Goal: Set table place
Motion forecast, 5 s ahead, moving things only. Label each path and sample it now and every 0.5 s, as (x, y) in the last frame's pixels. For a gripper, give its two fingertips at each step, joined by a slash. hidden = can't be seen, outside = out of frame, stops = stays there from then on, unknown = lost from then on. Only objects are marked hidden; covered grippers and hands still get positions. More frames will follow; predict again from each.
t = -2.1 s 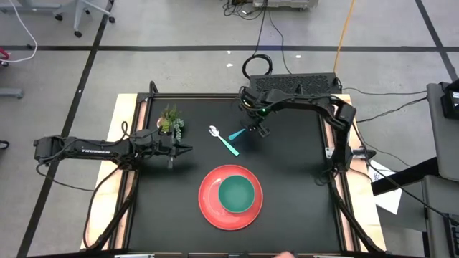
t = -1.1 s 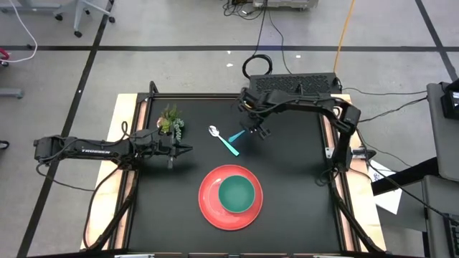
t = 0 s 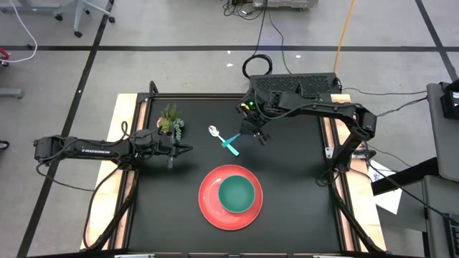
fork with blue handle: (240, 134) (229, 143) (222, 151) (218, 162) (215, 167) (213, 166) (211, 170) (210, 174) (212, 180) (216, 181) (218, 187)
green bowl: (237, 193) (237, 193) (237, 193) (237, 193) (237, 193) (237, 193) (237, 193) (237, 194) (237, 198) (236, 199) (234, 203)
right gripper: (241, 132)/(243, 134) (231, 140)/(233, 143) (222, 149)/(224, 151) (219, 159)/(221, 162) (216, 164)/(218, 167) (214, 164)/(216, 166) (211, 168)/(214, 169) (210, 172)/(213, 173) (212, 177)/(214, 178) (216, 178)/(218, 179) (218, 185)/(220, 186)

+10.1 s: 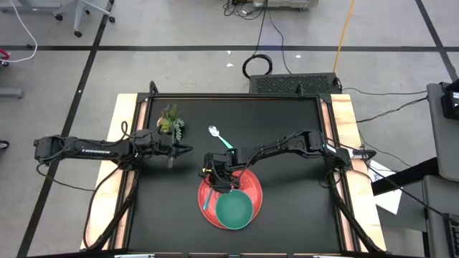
right gripper: (211, 186)/(214, 187) (210, 186)/(215, 187) (210, 185)/(217, 187) (209, 185)/(218, 187) (209, 184)/(219, 186) (209, 182)/(219, 184) (208, 170)/(219, 174) (224, 161)/(231, 165) (255, 162)/(256, 164) (266, 162)/(267, 164) (267, 163)/(268, 165)

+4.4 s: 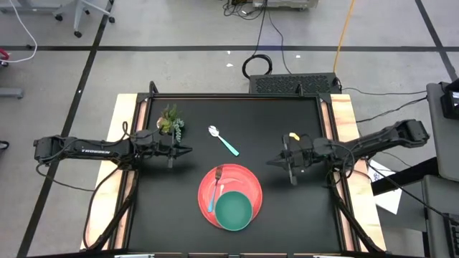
left gripper: (192, 148)/(192, 150) (193, 151)/(193, 153) (193, 154)/(193, 156) (200, 161)/(200, 163) (210, 170)/(209, 172) (220, 178)/(219, 180) (225, 184)/(222, 189) (227, 185)/(219, 192) (227, 188)/(217, 193) (227, 193)/(218, 196) (226, 196)/(220, 195)

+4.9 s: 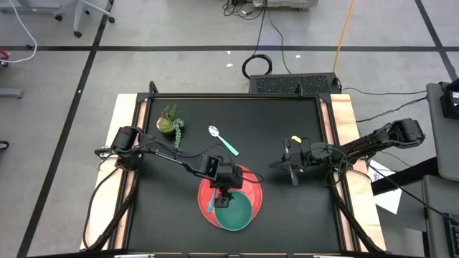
green bowl: (233, 211) (232, 210) (231, 210) (231, 208) (231, 204) (232, 201) (233, 198) stops
left gripper: (226, 196)/(219, 195) (225, 196)/(220, 195) (225, 196)/(221, 195) (224, 195)/(222, 193) (225, 192)/(222, 190) (225, 189)/(222, 188) (226, 187)/(222, 185) (220, 177)/(216, 177) (209, 162)/(207, 164) (207, 156)/(206, 158) (207, 155)/(207, 157)
right gripper: (269, 164)/(269, 166) (269, 164)/(269, 166) (269, 164)/(269, 166) (269, 164)/(269, 166) (269, 164)/(269, 166) (269, 164)/(269, 166) (269, 164)/(269, 166) (269, 164)/(269, 166) (269, 164)/(269, 166) (265, 156)/(265, 158) (261, 137)/(261, 139)

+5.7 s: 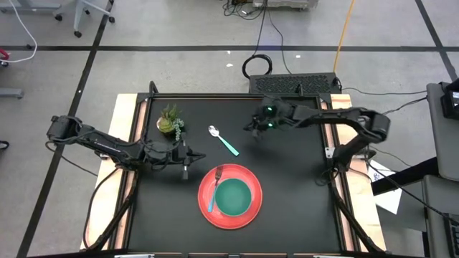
right gripper: (243, 128)/(245, 130) (234, 124)/(236, 126) (231, 125)/(235, 128) (229, 124)/(236, 130) (223, 125)/(231, 131) (218, 128)/(226, 135) (219, 130)/(226, 136) (218, 134)/(226, 140) (217, 137)/(225, 144) stops

